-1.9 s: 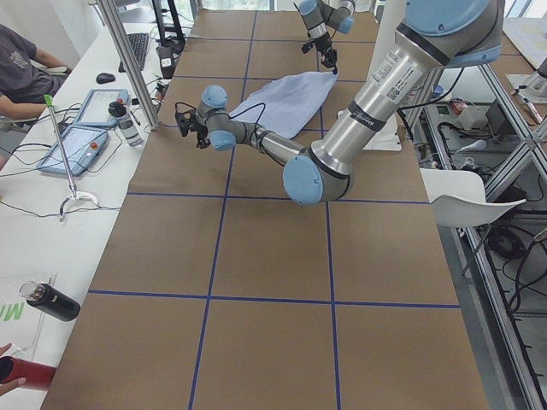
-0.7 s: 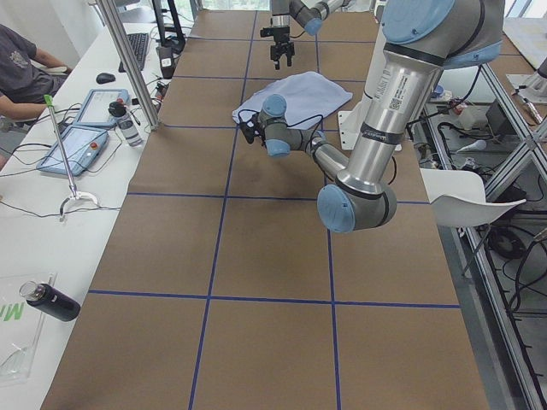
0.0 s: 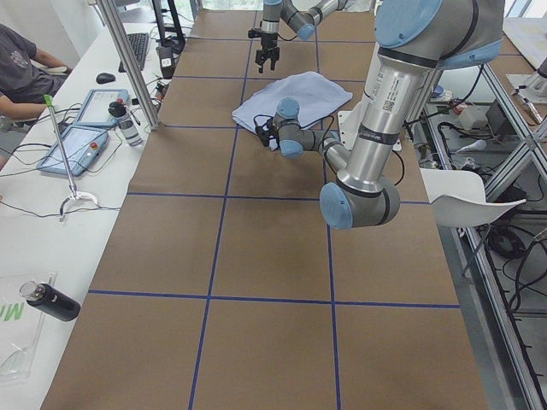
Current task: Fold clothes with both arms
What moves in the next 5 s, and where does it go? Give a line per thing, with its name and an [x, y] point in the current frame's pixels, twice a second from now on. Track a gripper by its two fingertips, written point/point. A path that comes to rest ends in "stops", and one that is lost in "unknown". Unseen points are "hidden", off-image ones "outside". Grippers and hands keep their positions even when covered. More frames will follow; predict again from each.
light blue shirt: [292, 103] [292, 103] [291, 105] [285, 109] [279, 113] [266, 120] [250, 127] stops
robot's left gripper: [278, 148]/[271, 136] [278, 148]/[271, 136] [277, 149]/[271, 138] [274, 145]/[273, 144] [251, 144]/[251, 144] [204, 143]/[204, 143] [191, 141]/[190, 140] [186, 141]/[184, 129] stops
robot's right gripper: [261, 74]/[272, 71] [261, 74]/[272, 71] [261, 75]/[272, 72] [261, 75]/[272, 72] [260, 76]/[271, 73] [262, 77]/[273, 74] [269, 86]/[279, 83] [281, 102]/[292, 98] [290, 108]/[301, 104] [293, 110]/[302, 106] [296, 110]/[301, 108]

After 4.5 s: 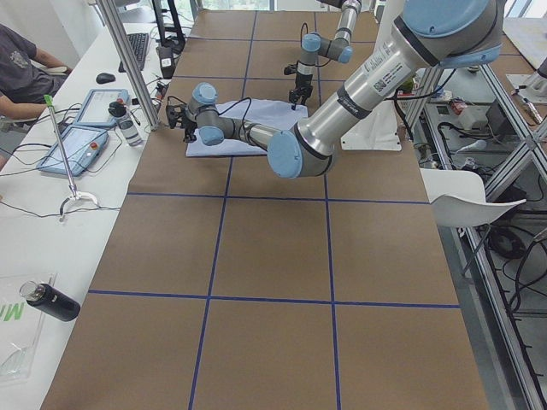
robot's left gripper: [185, 141]/[183, 129] [186, 143]/[183, 131] [187, 144]/[185, 131] [193, 140]/[190, 127] [229, 140]/[224, 126] [271, 141]/[264, 128] [293, 149]/[285, 137] [304, 151]/[296, 139] [308, 151]/[301, 141] [307, 146]/[306, 145] [297, 130]/[297, 130]
robot's right gripper: [293, 110]/[303, 106] [295, 110]/[301, 108] [296, 108]/[296, 108] [294, 104]/[295, 104] [295, 103]/[295, 103] [295, 102]/[296, 102] [295, 102]/[296, 102] [295, 102]/[296, 102] [296, 103]/[296, 102] [295, 102]/[296, 102] [293, 97]/[293, 97]

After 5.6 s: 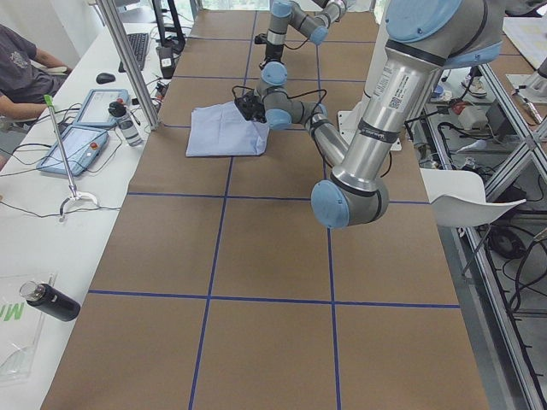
light blue shirt: [229, 128] [222, 127] [214, 125] [210, 125] stops
robot's left gripper: [252, 119]/[252, 118] [219, 125]/[219, 125] [199, 133]/[199, 133] [190, 134]/[190, 134] [186, 136]/[186, 135] [186, 139]/[184, 134] [180, 140]/[175, 125] [182, 141]/[177, 124] [188, 156]/[186, 138] [186, 160]/[184, 142] [185, 159]/[183, 141]
robot's right gripper: [268, 84]/[268, 84] [235, 85]/[235, 85] [219, 90]/[219, 90] [214, 94]/[215, 94] [212, 96]/[213, 96] [207, 98]/[211, 96] [195, 91]/[210, 85] [200, 92]/[214, 86] [204, 96]/[215, 90] [204, 101]/[214, 95] [205, 103]/[212, 99]

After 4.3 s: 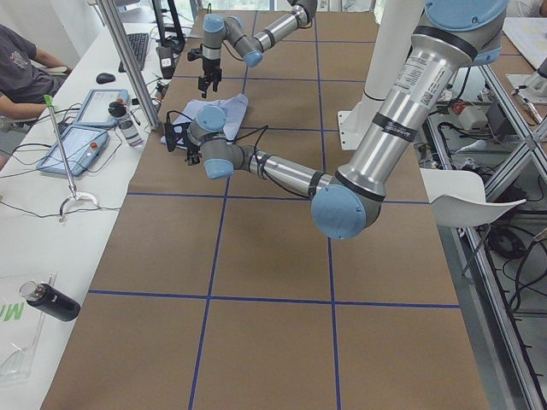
light blue shirt: [207, 126] [207, 126] [207, 126] [207, 126] [207, 126] [207, 124] [204, 118] [199, 113] stops
robot's left gripper: [187, 160]/[185, 142] [185, 159]/[183, 141] [184, 158]/[182, 140] [183, 158]/[181, 140] [182, 157]/[180, 139] [184, 158]/[182, 140] [186, 160]/[184, 143] [186, 162]/[184, 145] [187, 166]/[185, 149] [186, 169]/[184, 153] [187, 174]/[184, 157]
robot's right gripper: [205, 98]/[215, 92] [204, 103]/[213, 97] [206, 105]/[212, 101] [209, 107]/[215, 104] [214, 106]/[214, 106] [208, 100]/[208, 100] [197, 95]/[197, 95] [193, 92]/[193, 92] [188, 91]/[191, 87] [184, 89]/[192, 81] [199, 94]/[203, 91]

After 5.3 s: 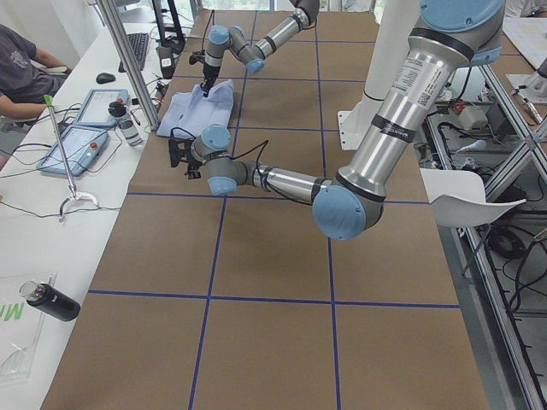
robot's left gripper: [187, 174]/[185, 157] [187, 174]/[185, 157] [188, 176]/[186, 159] [192, 175]/[191, 159] [200, 175]/[199, 159] [210, 206]/[214, 189] [218, 244]/[226, 227] [220, 267]/[232, 248] [219, 271]/[234, 247] [227, 257]/[240, 233] [232, 259]/[248, 235]
robot's right gripper: [205, 97]/[206, 97] [196, 95]/[196, 95] [189, 88]/[189, 88] [189, 74]/[189, 74] [208, 64]/[208, 64] [229, 45]/[229, 45] [253, 37]/[253, 37] [265, 27]/[264, 21] [267, 16]/[265, 9] stops

